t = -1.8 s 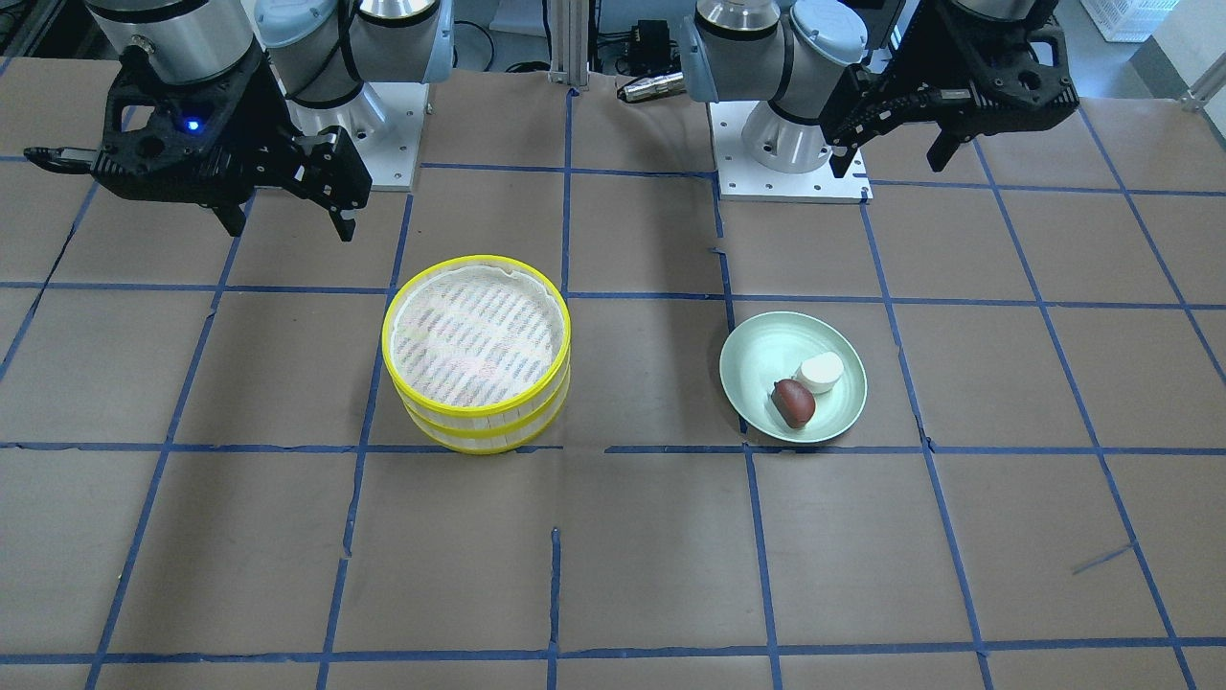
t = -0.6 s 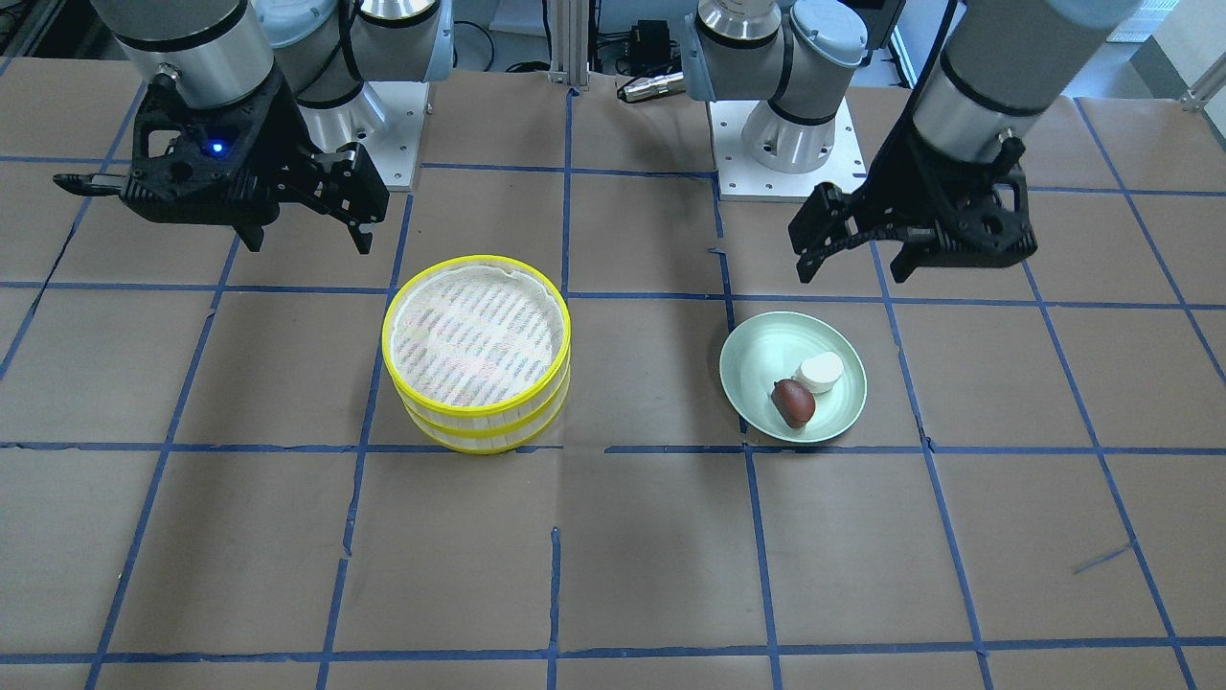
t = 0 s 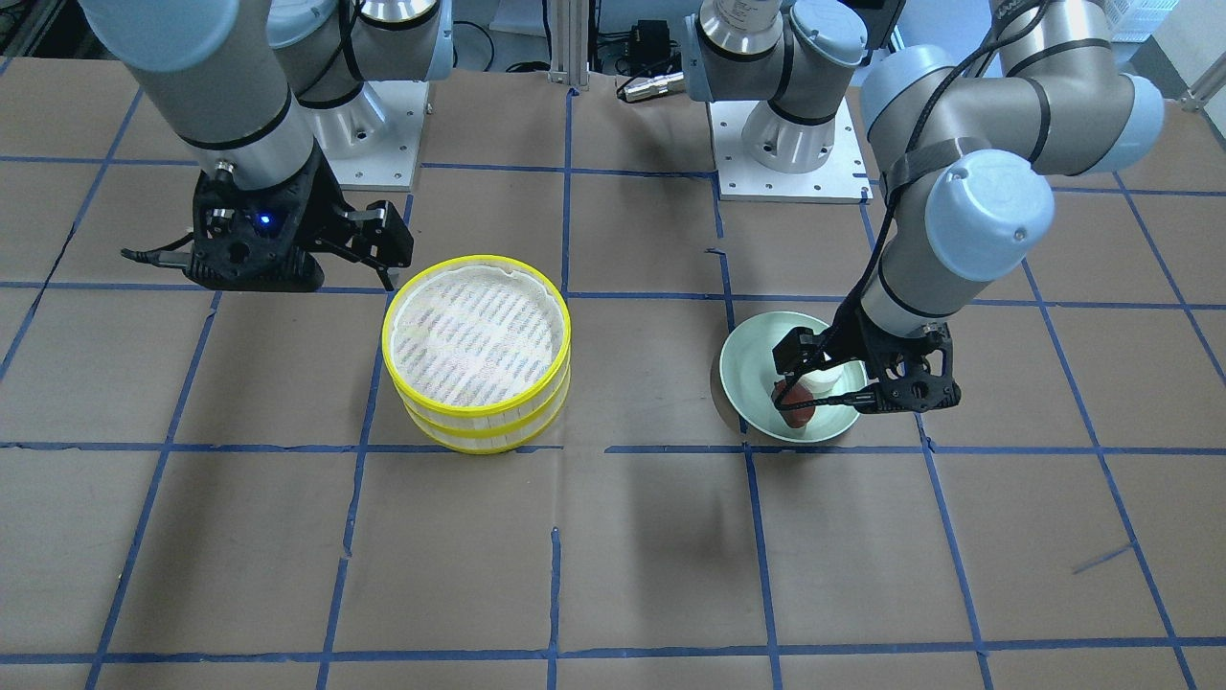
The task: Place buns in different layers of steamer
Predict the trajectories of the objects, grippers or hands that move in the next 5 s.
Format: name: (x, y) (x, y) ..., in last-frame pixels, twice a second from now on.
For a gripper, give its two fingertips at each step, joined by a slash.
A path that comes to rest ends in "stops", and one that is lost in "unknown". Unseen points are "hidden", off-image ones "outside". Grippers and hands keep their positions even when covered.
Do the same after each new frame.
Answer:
yellow-rimmed steamer layer: (477, 343) (477, 343) (477, 343) (477, 344) (475, 349) (444, 351) (348, 346) (261, 341) (251, 340) (240, 340) (236, 339)
white bun: (820, 370) (820, 370) (820, 370) (820, 370) (820, 370) (820, 370) (820, 370) (820, 369) (821, 361) (821, 354) (743, 367)
robot's left gripper: (863, 370)/(790, 376) (865, 332)/(800, 340) (873, 335)/(808, 340) (869, 363)/(805, 367) (851, 363)/(797, 365) (849, 361)/(796, 363) (848, 362)/(796, 363) (836, 361)/(800, 362) (828, 361)/(823, 361) (825, 332)/(820, 332) (680, 334)/(676, 334)
robot's right gripper: (389, 283)/(298, 281) (412, 323)/(334, 321) (420, 338)/(348, 336) (399, 345)/(370, 344) (386, 344)/(379, 344) (363, 333)/(356, 333) (250, 335)/(242, 334) (154, 333)/(145, 333) (133, 332)/(124, 332) stops

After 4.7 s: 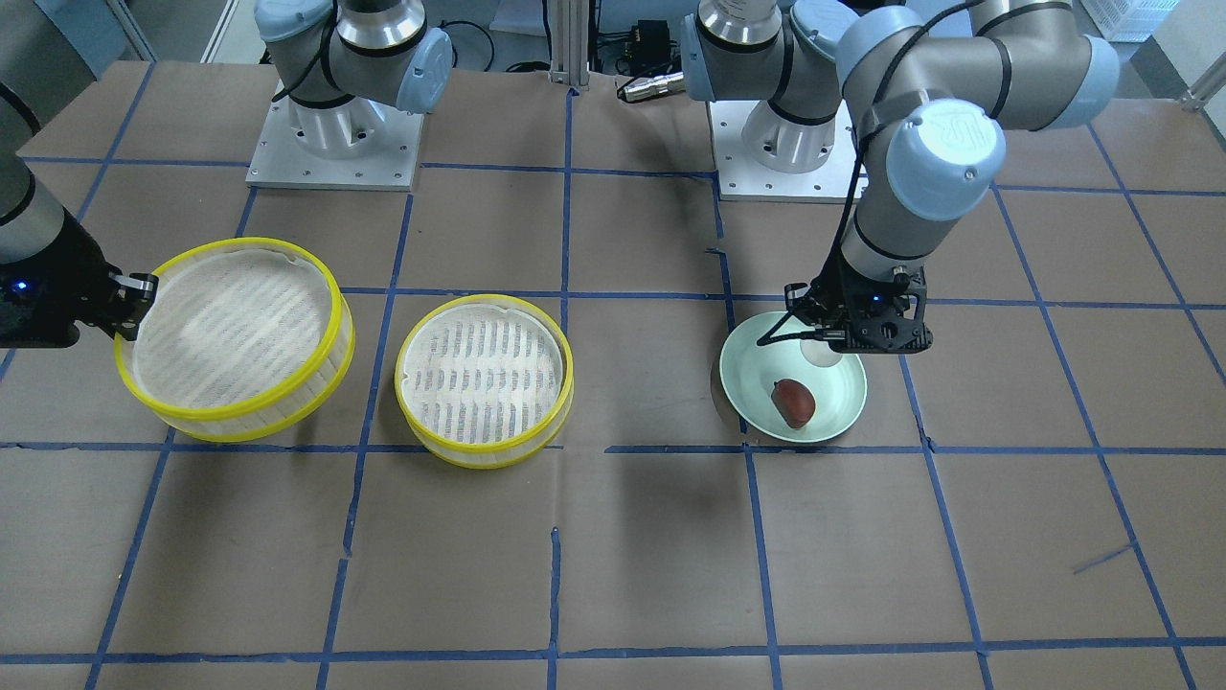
yellow-rimmed steamer layer: (236, 339) (236, 339) (236, 339) (245, 340) (282, 342) (320, 345) (382, 346) (444, 347) (473, 348) stops
white bun: (822, 351) (694, 377) (566, 404) (469, 424) (469, 424) (469, 424) hidden hidden hidden hidden hidden
robot's left gripper: (783, 329)/(779, 329) (611, 352)/(606, 352) (517, 363)/(511, 363) (546, 353)/(488, 358) (726, 370)/(649, 363) (875, 360)/(804, 355) (855, 357)/(791, 357) (819, 379)/(755, 384) (829, 405)/(765, 410) (830, 399)/(766, 405) (818, 391)/(763, 396)
robot's right gripper: (132, 332)/(123, 332) (132, 332)/(124, 332) (132, 332)/(124, 332) (133, 331)/(124, 331) (136, 330)/(127, 330) (219, 337)/(210, 337) (346, 343)/(339, 343) (376, 348)/(369, 348) (380, 358)/(373, 359) stops

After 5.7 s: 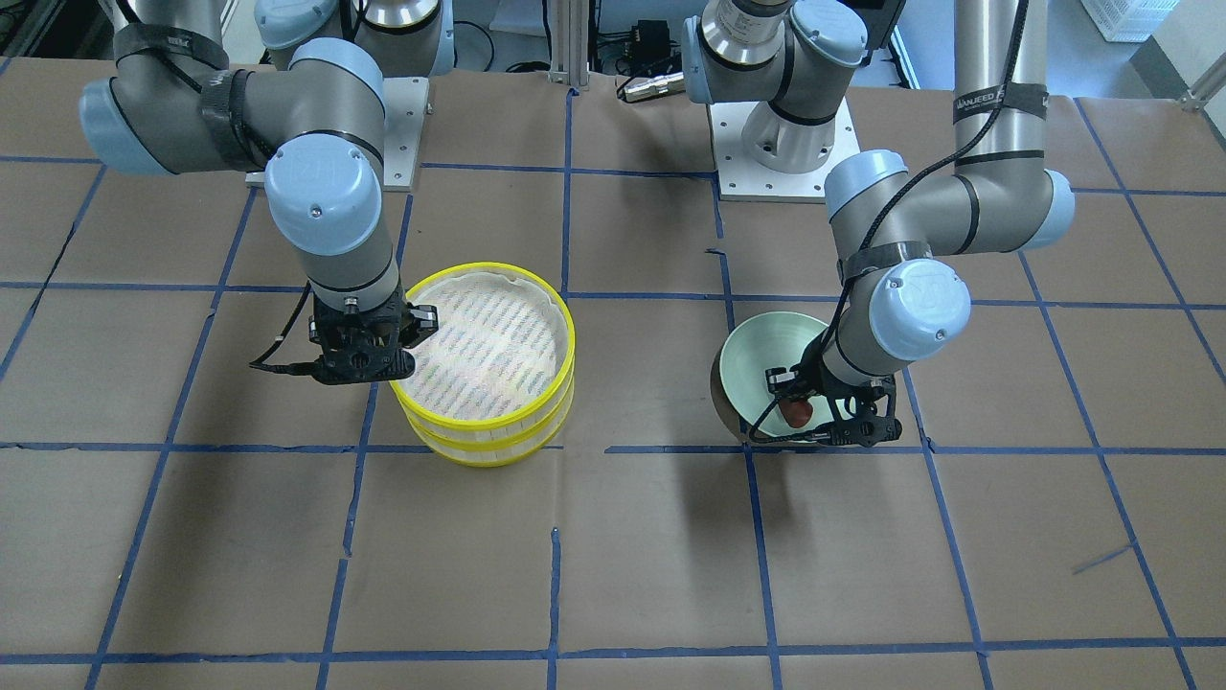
brown bun: (793, 402) (793, 402) (745, 395) (615, 372) (522, 347) (487, 315) (480, 305) stops
robot's left gripper: (798, 393)/(793, 393) (809, 388)/(804, 388) (756, 388)/(751, 388) (609, 350)/(604, 351) (523, 330)/(514, 332) (531, 318)/(477, 326) (653, 337)/(572, 333) (829, 280)/(748, 274) (862, 200)/(780, 196) (860, 195)/(779, 190) (863, 207)/(781, 203)
robot's right gripper: (390, 354)/(383, 355) (390, 352)/(380, 353) (394, 342)/(345, 346) (378, 269)/(285, 273) (339, 219)/(238, 213) stops

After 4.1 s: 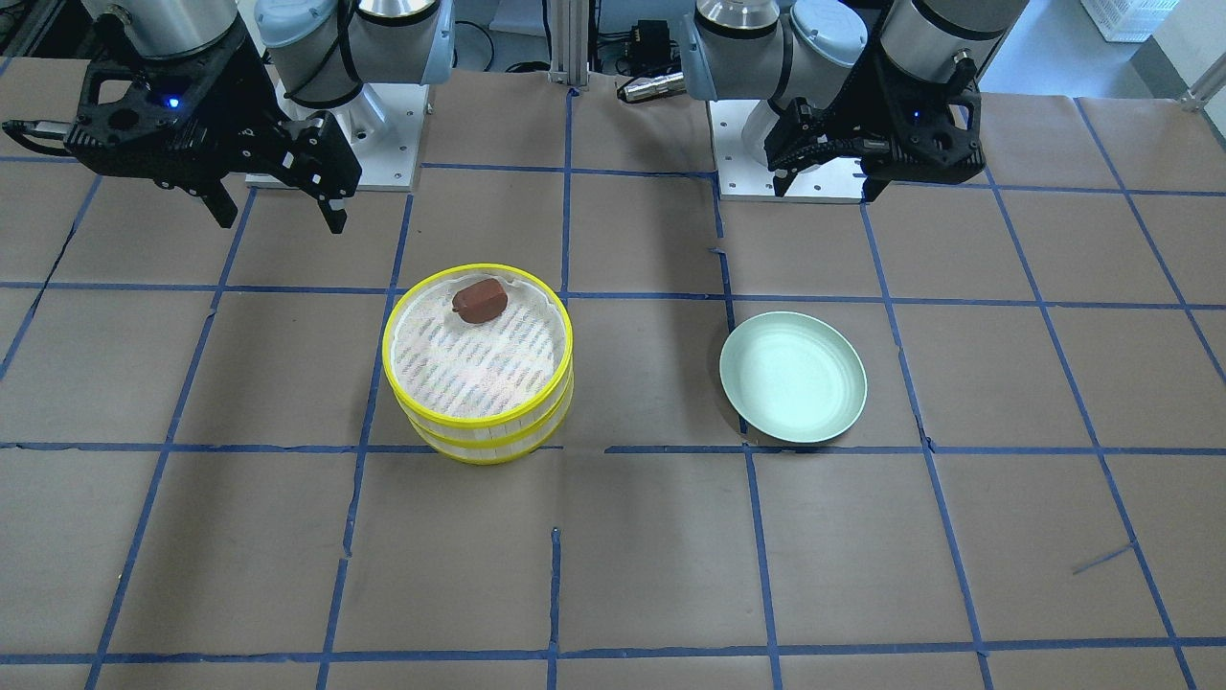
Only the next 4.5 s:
robot's left gripper: (861, 197)/(779, 192) (860, 195)/(779, 191) (866, 217)/(784, 213) (874, 267)/(790, 263) (878, 265)/(793, 261) (891, 257)/(805, 255) stops

